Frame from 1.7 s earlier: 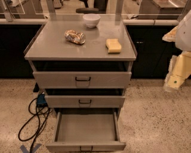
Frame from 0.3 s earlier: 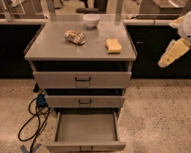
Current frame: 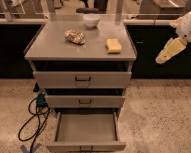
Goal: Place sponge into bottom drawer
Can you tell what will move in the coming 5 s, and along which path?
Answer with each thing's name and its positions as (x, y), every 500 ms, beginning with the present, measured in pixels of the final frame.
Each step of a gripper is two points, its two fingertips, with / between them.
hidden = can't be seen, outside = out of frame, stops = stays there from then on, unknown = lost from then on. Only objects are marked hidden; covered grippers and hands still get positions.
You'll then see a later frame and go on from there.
robot gripper: (158, 61)/(170, 24) (154, 62)/(167, 29) (151, 63)/(164, 33) (149, 64)/(161, 36) (142, 58)/(152, 32) (137, 52)/(145, 28) (130, 48)/(137, 23) (123, 44)/(129, 19) (120, 45)/(127, 20) (115, 46)/(123, 22) (111, 45)/(120, 23)

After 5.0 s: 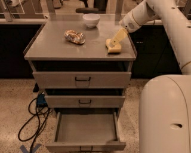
yellow sponge: (114, 46) (114, 46) (114, 46) (113, 46) (113, 46) (112, 46) (113, 46) (119, 44) (133, 32) (140, 22) (140, 28)
robot gripper: (111, 45)/(120, 23) (111, 50)/(119, 27) (110, 55)/(119, 32) (110, 55)/(117, 34) (109, 54)/(111, 40) (109, 53)/(110, 40) (110, 53)/(111, 40) (116, 52)/(117, 37) (129, 42)/(132, 23) (135, 35)/(140, 12) (135, 41)/(140, 17)

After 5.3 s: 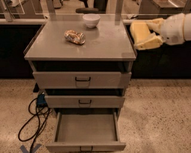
yellow sponge: (141, 34) (150, 55) (153, 66) (151, 83) (148, 108) (145, 120) (146, 119) (133, 125) (129, 126) (128, 129) (123, 135)
robot gripper: (136, 47)/(141, 23) (145, 67)/(151, 44) (147, 78)/(153, 56) (147, 95)/(151, 72) (145, 119)/(148, 98) (142, 130)/(145, 111) (143, 129)/(146, 110) (131, 134)/(134, 117) (127, 135)/(130, 119) (125, 137)/(128, 122) (120, 142)/(123, 128)

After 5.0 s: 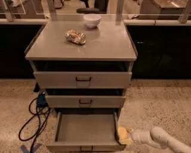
yellow sponge: (123, 135) (121, 138) (118, 137) (111, 134) (108, 133) (105, 131) (102, 130) (101, 130) (101, 130) (101, 130) (100, 132)
robot gripper: (120, 142)/(123, 128) (118, 145)/(121, 132) (115, 144)/(118, 131) (108, 141)/(111, 128) (106, 140)/(109, 127) (103, 139)/(106, 125) (100, 137)/(103, 124) (99, 137)/(102, 124) (98, 136)/(102, 124) (99, 137)/(102, 123) (99, 139)/(104, 123)

